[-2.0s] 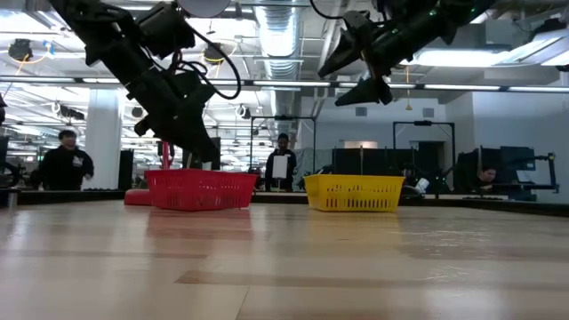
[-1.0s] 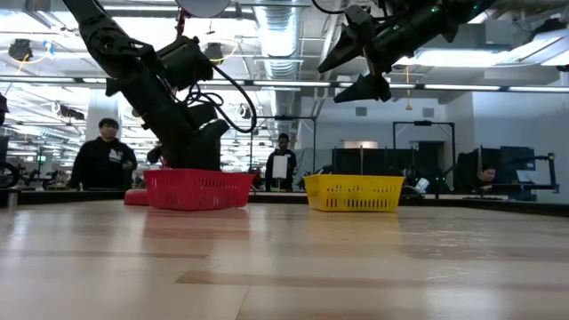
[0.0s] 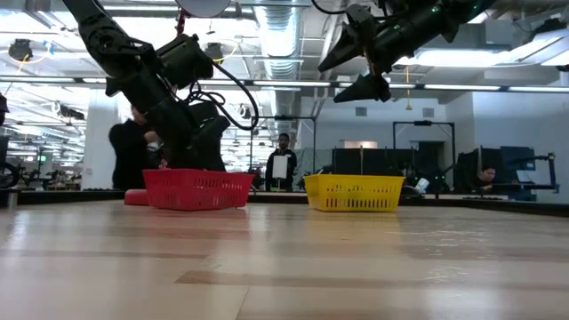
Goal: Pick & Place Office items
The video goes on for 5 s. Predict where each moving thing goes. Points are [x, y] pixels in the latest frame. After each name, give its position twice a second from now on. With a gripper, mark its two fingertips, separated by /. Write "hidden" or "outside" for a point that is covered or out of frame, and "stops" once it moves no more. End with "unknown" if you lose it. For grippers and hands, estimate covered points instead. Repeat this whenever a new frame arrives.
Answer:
robot's left gripper: [210, 181]/[225, 178] [212, 149]/[227, 142] [198, 165]/[214, 162] [199, 183]/[216, 181] [207, 164]/[224, 157] [204, 170]/[223, 165] [210, 178]/[228, 173] [197, 136]/[214, 128] [182, 55]/[180, 29] [166, 73]/[159, 45] [161, 78]/[153, 50]
robot's right gripper: [319, 72]/[334, 100] [318, 56]/[330, 87] [318, 58]/[331, 88] [319, 59]/[331, 90] [319, 60]/[332, 90] [320, 60]/[332, 90] [321, 63]/[333, 93] [341, 38]/[347, 70] [410, 18]/[404, 51] [445, 13]/[423, 51] [448, 49]/[431, 83]

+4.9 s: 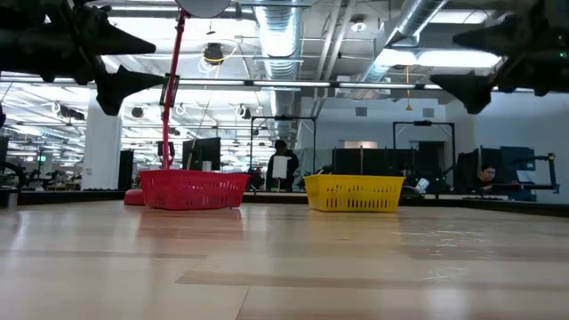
robot's left gripper: [163, 78]/[156, 50] [156, 105]/[150, 79] [159, 101]/[154, 85] stops
robot's right gripper: [450, 40]/[429, 77] [438, 80]/[430, 105] stops

